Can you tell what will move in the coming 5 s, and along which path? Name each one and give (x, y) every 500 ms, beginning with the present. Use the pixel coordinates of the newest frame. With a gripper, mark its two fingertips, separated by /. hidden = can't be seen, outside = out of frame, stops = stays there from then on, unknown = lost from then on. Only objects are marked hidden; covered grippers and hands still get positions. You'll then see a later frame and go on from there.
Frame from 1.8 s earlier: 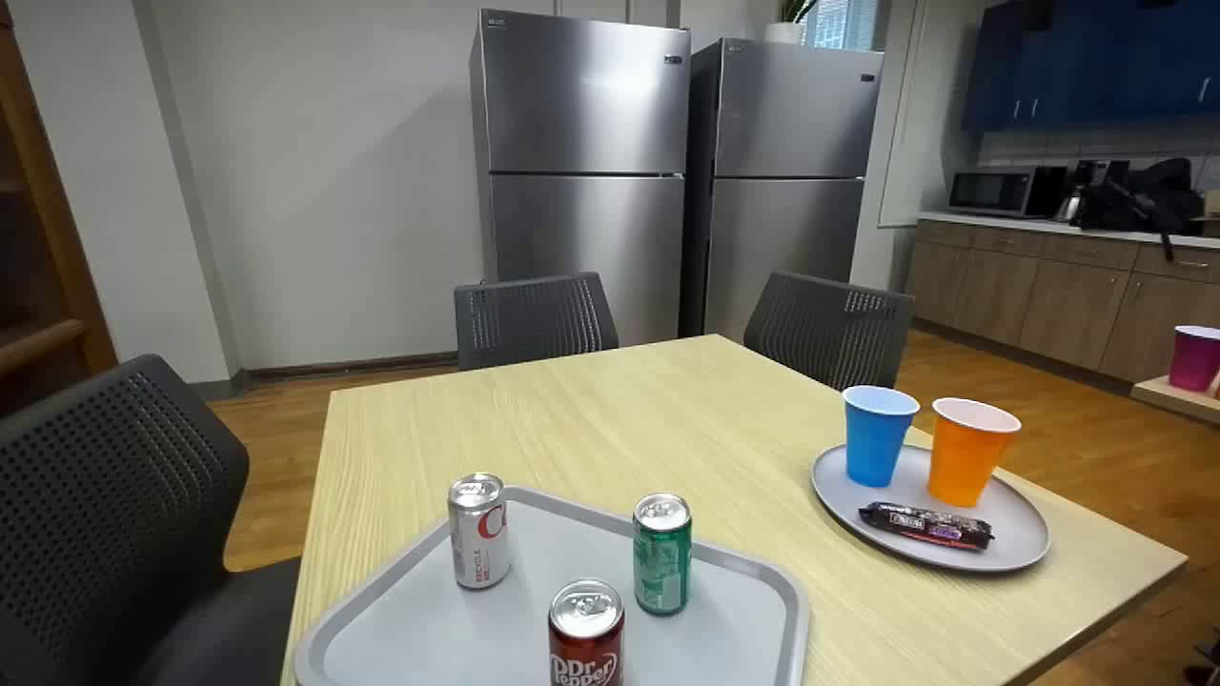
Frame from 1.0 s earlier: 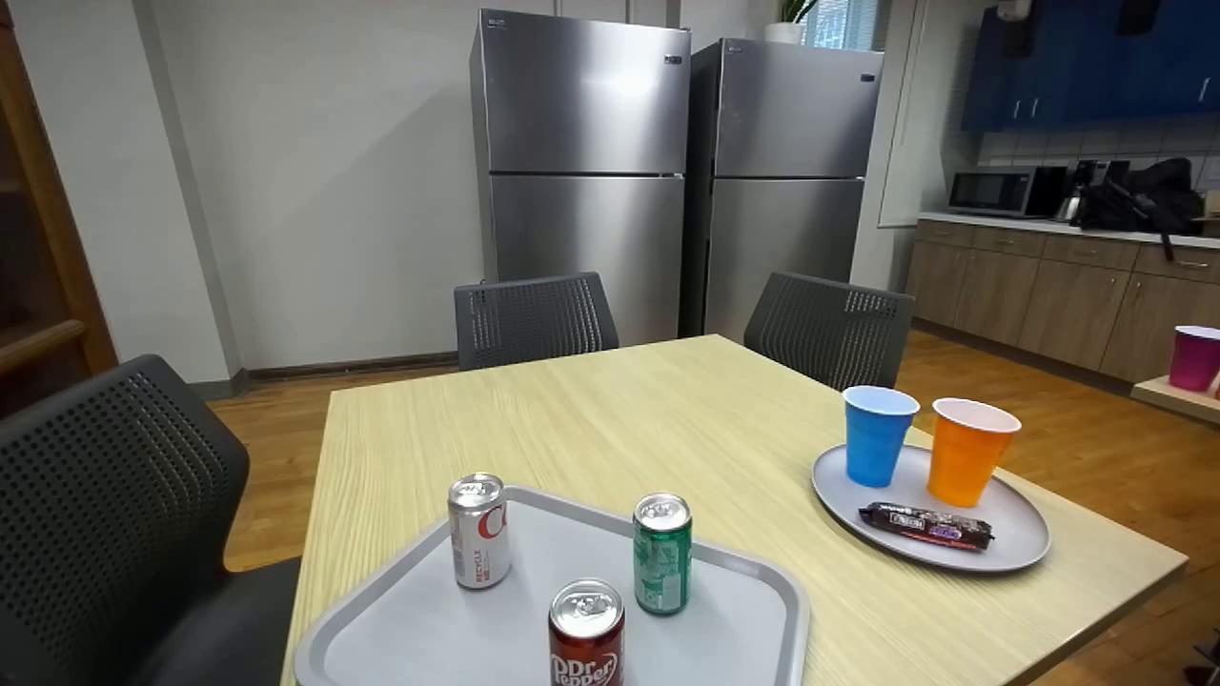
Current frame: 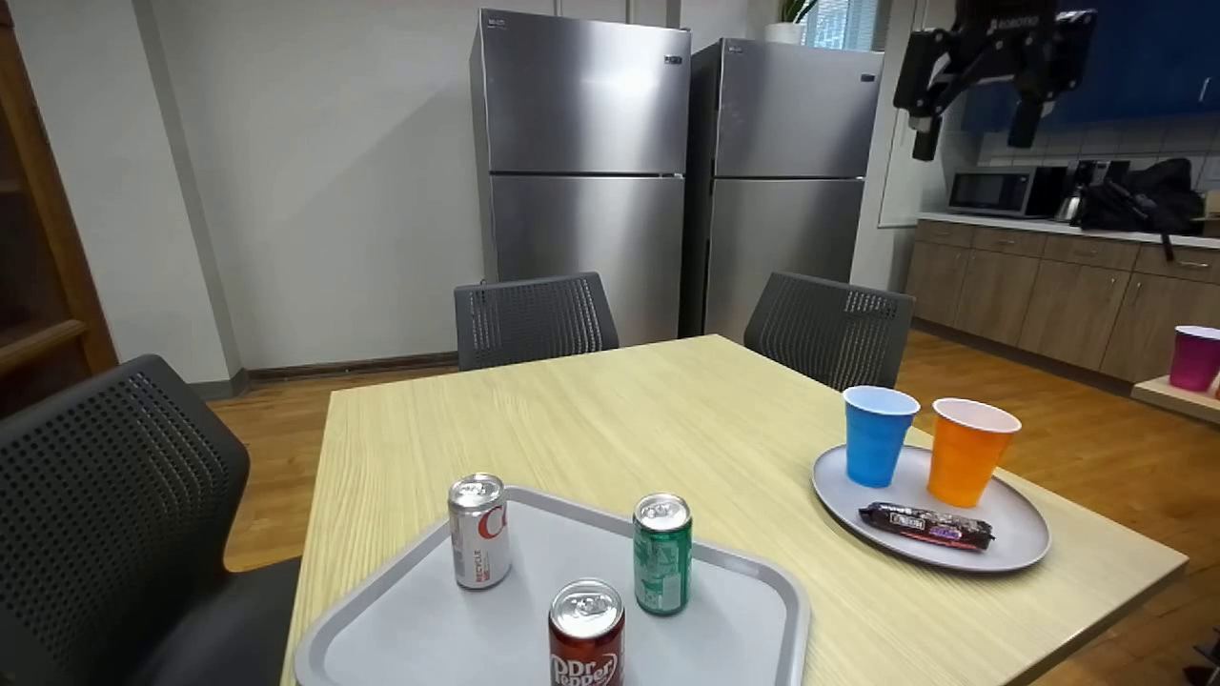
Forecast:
gripper: (1012, 145)/(928, 158) (981, 183)/(900, 191) (956, 217)/(878, 221) (938, 246)/(861, 250) (921, 275)/(846, 279) (910, 304)/(839, 308) (898, 335)/(829, 338) (886, 363)/(818, 364) (881, 389)/(815, 389) (876, 412)/(813, 411) (858, 418)/(832, 417)

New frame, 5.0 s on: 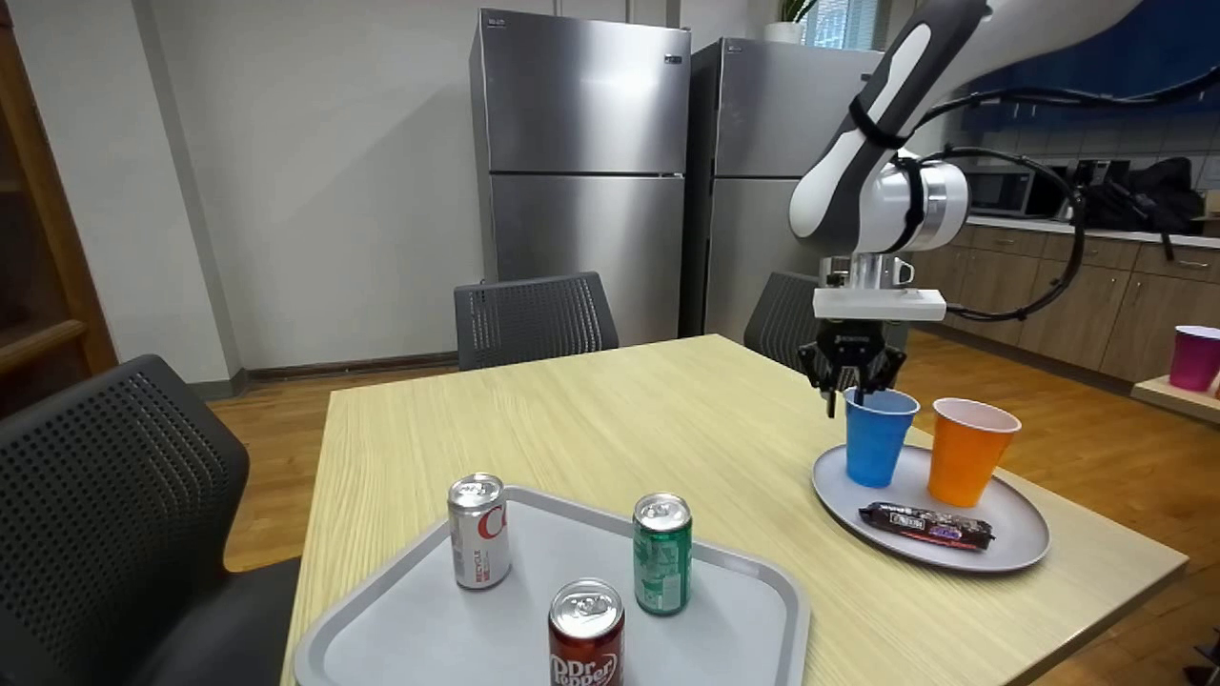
blue plastic cup: (877, 434) (875, 420) (837, 388) (793, 363) (735, 370) (691, 390) (664, 408) (654, 420) (650, 427) stops
gripper: (858, 418)/(832, 417) (851, 401)/(848, 401) (823, 355)/(820, 354) (766, 341)/(763, 341) (710, 351)/(707, 351) (663, 372)/(660, 372) (635, 394)/(632, 394) (624, 406)/(621, 406) (623, 413)/(620, 413) (635, 400)/(601, 407) (643, 355)/(582, 364)

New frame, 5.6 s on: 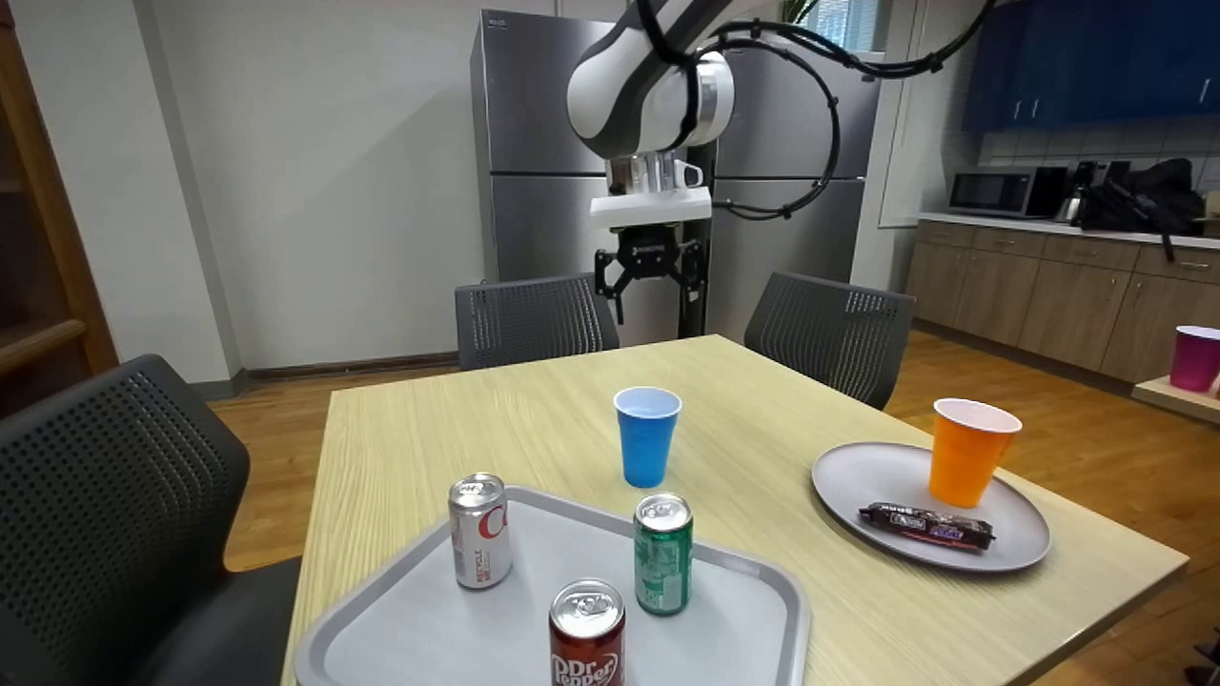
orange plastic cup: (968, 450) (968, 450) (968, 450) (968, 450) (968, 450) (968, 450) (968, 450) (968, 450) (969, 449) (977, 445) (959, 415)
gripper: (683, 318)/(622, 325) (751, 299)/(687, 305) (815, 295)/(747, 299) (881, 306)/(809, 309) (930, 324)/(856, 327) (953, 349)/(877, 350) (974, 383)/(896, 384) (986, 415)/(908, 417) (975, 438)/(914, 438) (954, 431)/(939, 431) (935, 402)/(931, 402)

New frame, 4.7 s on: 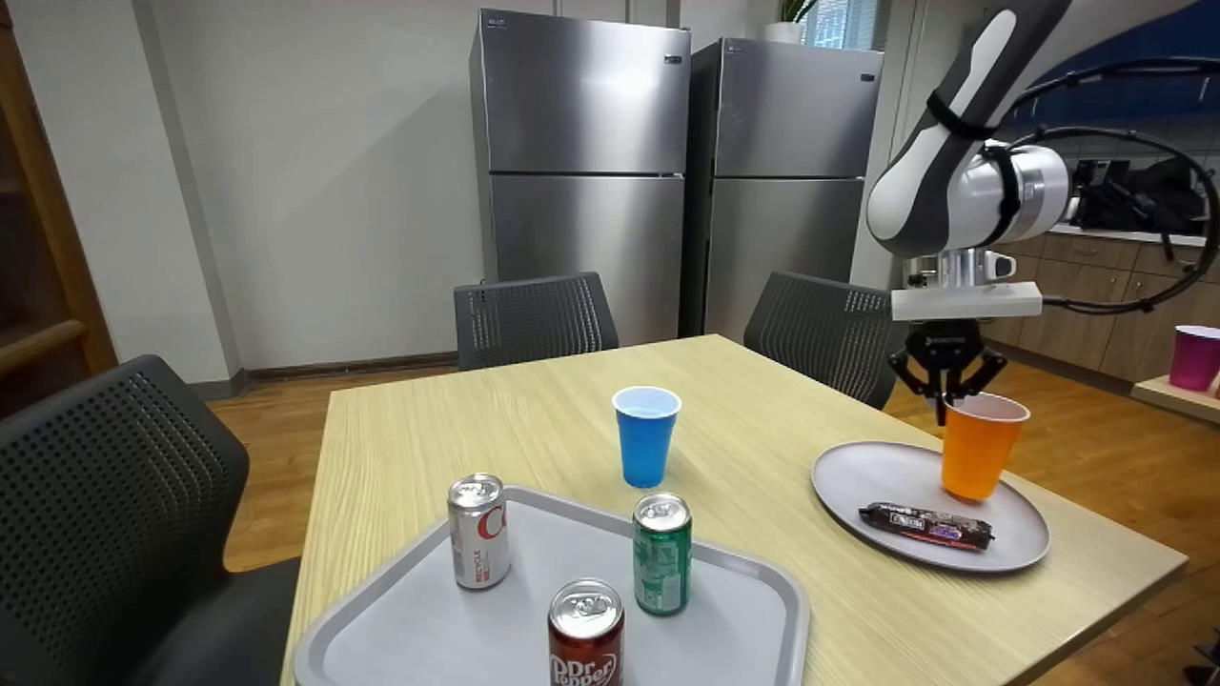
orange plastic cup: (980, 444) (947, 401) (881, 364) (807, 351) (751, 359) (723, 378) (723, 399) (727, 413) (730, 423) stops
gripper: (949, 424)/(945, 424) (919, 383)/(915, 383) (854, 348)/(851, 348) (781, 334)/(778, 334) (723, 345)/(720, 345) (697, 367)/(694, 367) (699, 387)/(696, 387) (704, 401)/(701, 402) (708, 409)/(701, 411) (718, 384)/(677, 391) (732, 331)/(674, 341)

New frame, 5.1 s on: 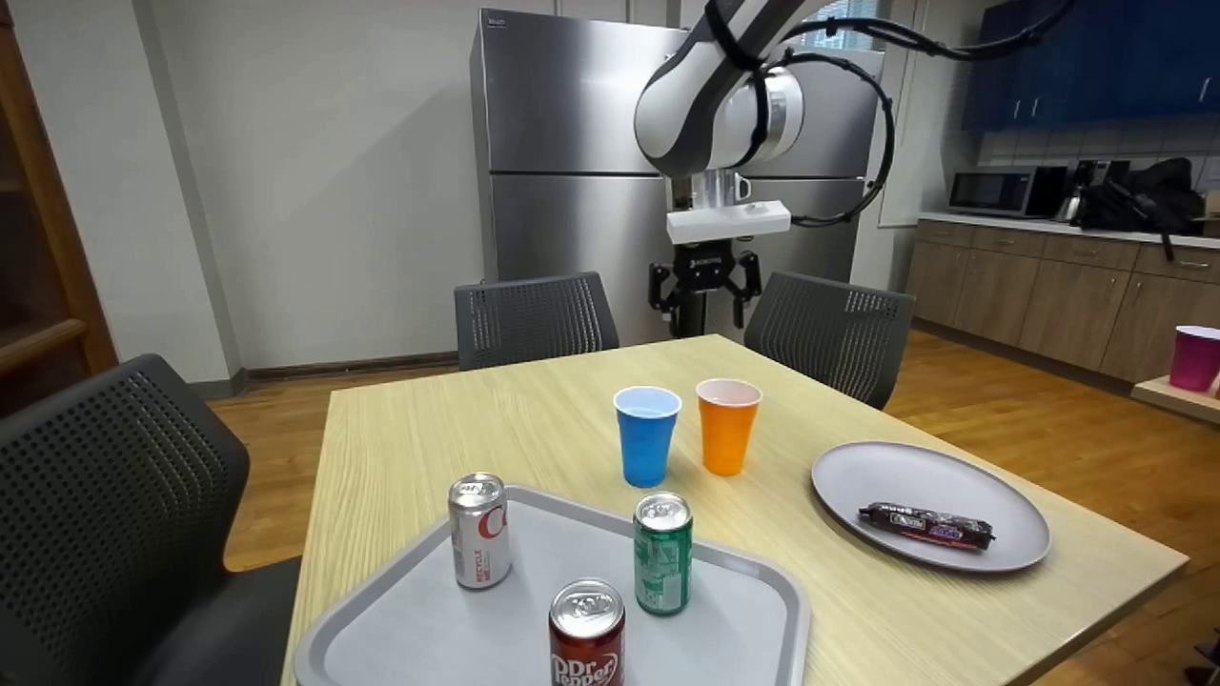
gripper: (736, 327)/(678, 337) (787, 308)/(730, 320) (858, 321)/(805, 340) (910, 353)/(865, 379) (937, 395)/(902, 424) (945, 421)/(919, 454) (938, 447)/(923, 483) (922, 457)/(913, 495) (921, 479)/(917, 517) (918, 495)/(915, 534) (915, 502)/(912, 541)

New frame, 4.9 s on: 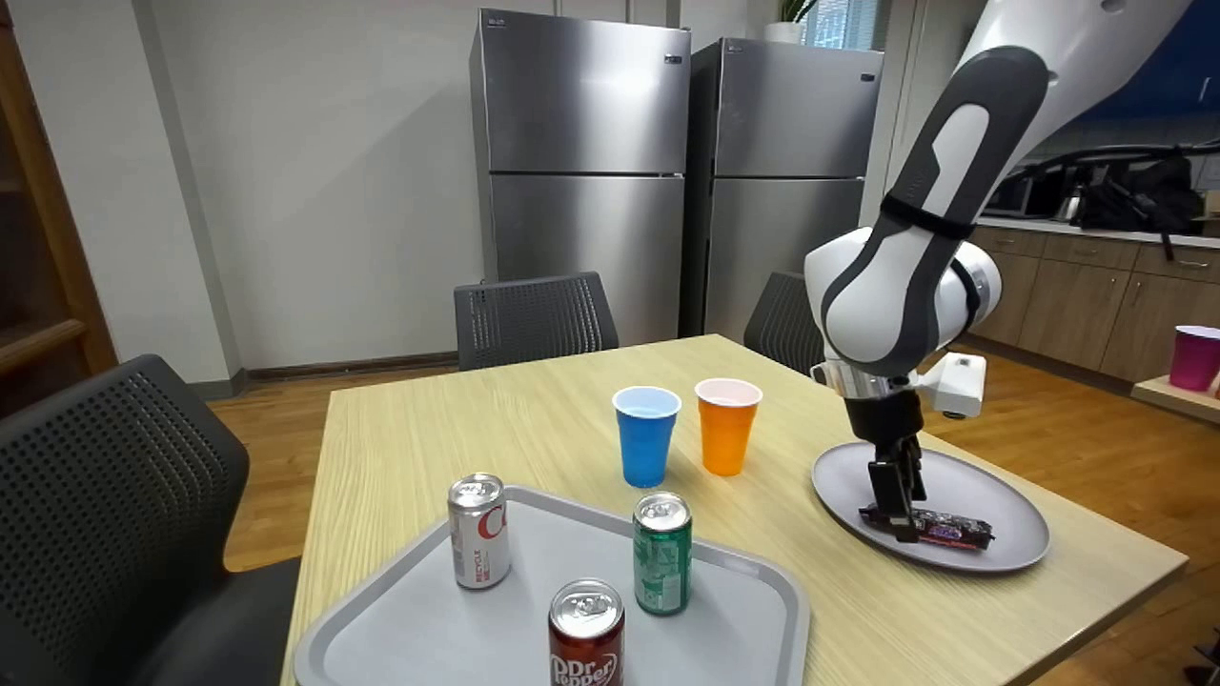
dark wrapped snack bar: (926, 526) (926, 526) (927, 523) (923, 512) (908, 494) (888, 478) (858, 478) (833, 489) (820, 497) (811, 509) (806, 519)
gripper: (916, 501)/(913, 540) (915, 503)/(911, 542) (915, 514)/(914, 534) (912, 515)/(911, 524) (896, 495)/(895, 503) (874, 479)/(874, 486) (841, 476)/(840, 484) (814, 491)/(813, 499) (806, 496)/(803, 505) (797, 506)/(793, 515) (793, 520)/(789, 529)

